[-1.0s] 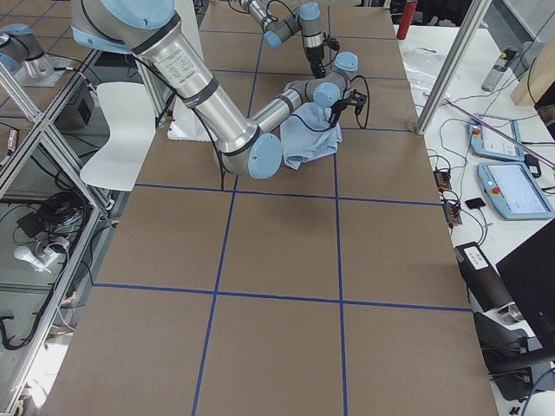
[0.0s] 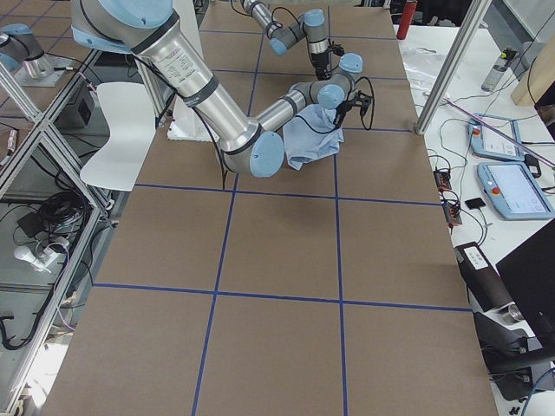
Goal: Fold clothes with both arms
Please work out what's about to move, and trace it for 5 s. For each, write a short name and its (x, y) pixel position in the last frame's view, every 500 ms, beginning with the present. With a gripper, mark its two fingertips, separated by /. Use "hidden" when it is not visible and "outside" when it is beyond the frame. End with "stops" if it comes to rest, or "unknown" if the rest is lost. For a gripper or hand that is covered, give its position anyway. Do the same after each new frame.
robot's left gripper: (326, 93)/(326, 93) (326, 92)/(327, 93) (326, 83)/(333, 88) (329, 69)/(335, 75) (333, 62)/(338, 67) (333, 61)/(338, 66) (333, 60)/(338, 66) (337, 55)/(342, 61) (341, 30)/(343, 36) outside/(339, 7) outside
robot's right gripper: (338, 127)/(338, 128) (338, 125)/(337, 129) (343, 116)/(337, 131) (337, 110)/(332, 126) (323, 115)/(323, 130) (332, 120)/(335, 133) (349, 126)/(352, 140) (369, 119)/(372, 133) (383, 119)/(389, 134) (380, 150)/(391, 168) (351, 192)/(359, 215)

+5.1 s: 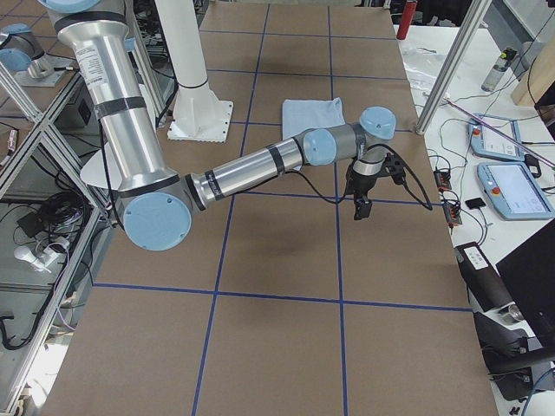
robot's right gripper: (349, 196)/(356, 219) (324, 231)/(326, 257) (315, 242)/(314, 268) (308, 252)/(304, 279) (299, 265)/(293, 294) (288, 273)/(281, 304) (287, 276)/(281, 307) (289, 275)/(283, 306) (289, 275)/(284, 306) (289, 275)/(283, 306) (290, 281)/(286, 312)

